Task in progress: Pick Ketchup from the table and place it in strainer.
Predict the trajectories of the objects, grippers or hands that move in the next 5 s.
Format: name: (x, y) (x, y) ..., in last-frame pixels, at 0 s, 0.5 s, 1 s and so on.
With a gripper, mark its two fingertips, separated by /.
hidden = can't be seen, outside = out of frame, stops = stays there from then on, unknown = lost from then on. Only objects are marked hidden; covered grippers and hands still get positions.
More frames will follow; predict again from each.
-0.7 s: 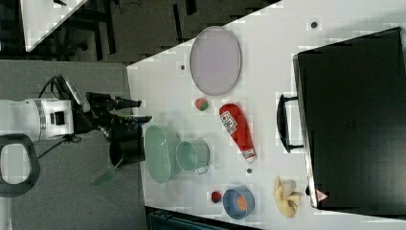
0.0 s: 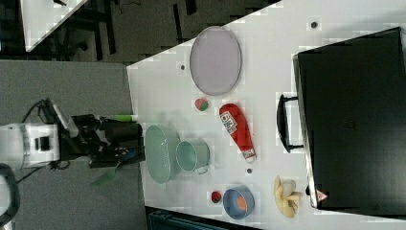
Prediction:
red ketchup bottle: (237, 130) (237, 130) (237, 130) (237, 130) (237, 130) (231, 134) (225, 139) (201, 145) (171, 153) (141, 160) (146, 158)
black robot gripper: (119, 122)/(134, 154) (151, 124)/(168, 139) (183, 125)/(201, 124) (208, 127)/(226, 117) (223, 130)/(239, 119) (221, 134)/(237, 125) (219, 139)/(235, 132) (196, 145)/(211, 140) (166, 153)/(181, 149) (137, 160)/(151, 157) (133, 157)/(150, 154)

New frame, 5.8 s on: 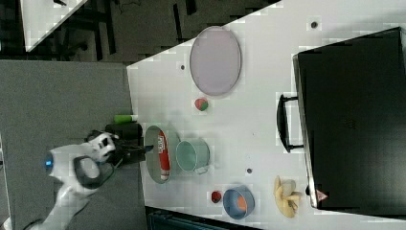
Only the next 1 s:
black robot gripper: (133, 149)/(153, 147) (126, 139)/(139, 155) (118, 129)/(125, 162)

